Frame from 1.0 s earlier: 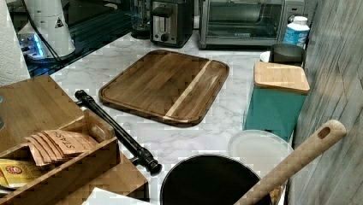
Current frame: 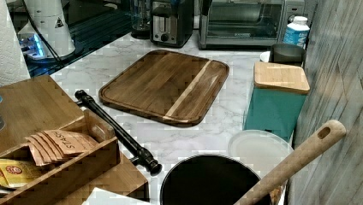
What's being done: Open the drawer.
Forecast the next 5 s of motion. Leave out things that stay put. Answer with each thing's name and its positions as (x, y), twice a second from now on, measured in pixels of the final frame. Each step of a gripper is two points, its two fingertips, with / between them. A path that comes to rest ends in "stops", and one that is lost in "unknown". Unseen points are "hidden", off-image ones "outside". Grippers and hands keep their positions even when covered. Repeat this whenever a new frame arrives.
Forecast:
wooden drawer with black handle: (69, 154) (69, 154) (69, 154) (69, 154) (69, 154) (69, 154) (69, 154) (69, 154) (70, 153) (90, 143) (113, 131)
black two-finger gripper: (142, 10)/(175, 6) (149, 43)/(181, 38) (145, 69)/(180, 63) (127, 85)/(167, 78) (108, 100)/(154, 94) (101, 110)/(147, 107) (102, 117)/(145, 119) (102, 124)/(143, 131) (103, 123)/(145, 129) (124, 119)/(164, 121) (148, 111)/(185, 110)

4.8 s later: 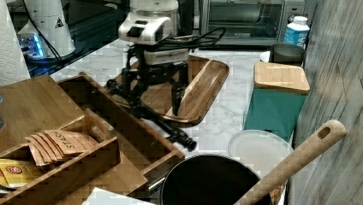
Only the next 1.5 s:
wooden drawer with black handle: (102, 137) (130, 122) (140, 118) (144, 116)
black two-finger gripper: (137, 117)/(175, 116) (166, 101)/(199, 101) (174, 97)/(208, 97) (178, 95)/(213, 95)

